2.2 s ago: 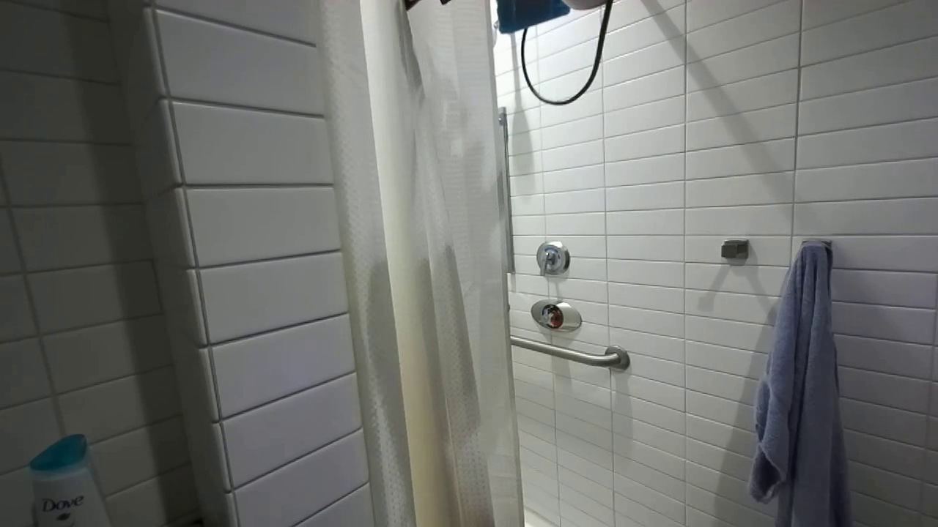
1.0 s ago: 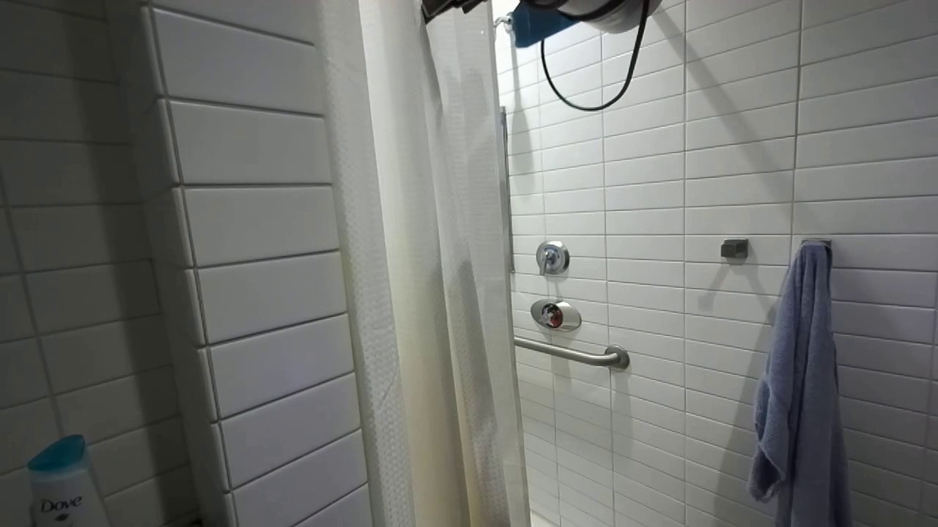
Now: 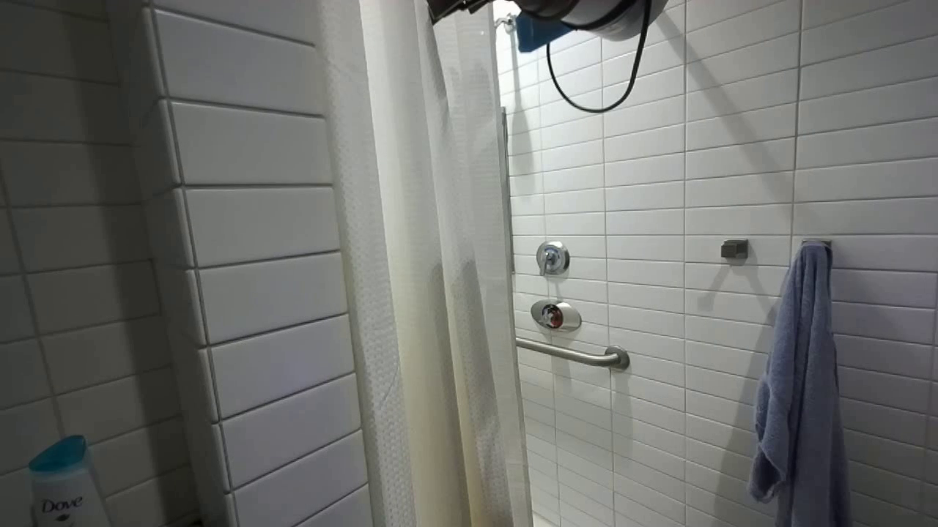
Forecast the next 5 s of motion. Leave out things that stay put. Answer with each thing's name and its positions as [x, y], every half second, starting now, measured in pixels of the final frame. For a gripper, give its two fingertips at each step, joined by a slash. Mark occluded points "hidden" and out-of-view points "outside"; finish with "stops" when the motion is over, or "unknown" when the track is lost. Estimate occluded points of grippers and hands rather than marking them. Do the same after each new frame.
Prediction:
gripper: [467, 5]/[427, 18] [467, 5]/[427, 18] [467, 5]/[427, 18] [476, 3]/[436, 16] outside outside outside outside outside outside outside

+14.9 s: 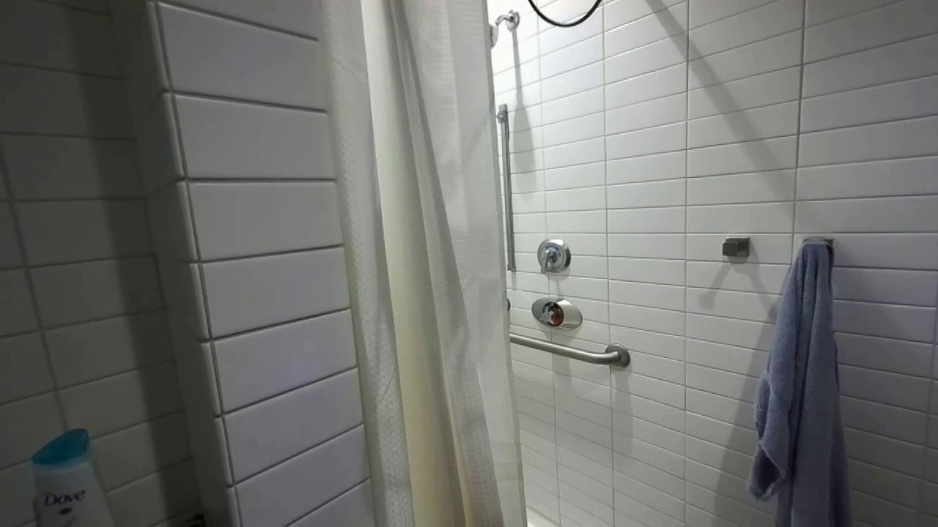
white shower curtain: [425, 256] [422, 256] [423, 257] [424, 257] [425, 258] [424, 258] [423, 259] [419, 258] [415, 257] [410, 256] [398, 255]

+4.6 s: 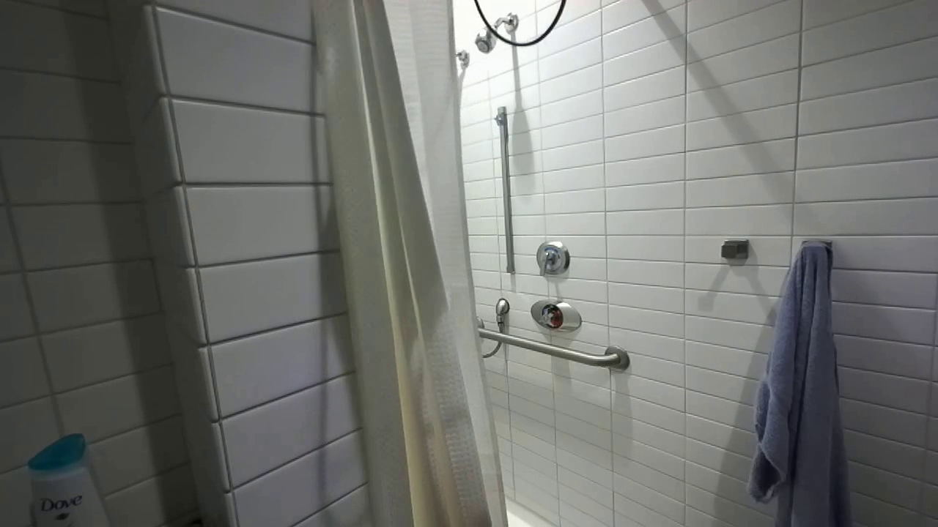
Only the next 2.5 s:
white shower curtain: [409, 256] [395, 254] [382, 253] stops

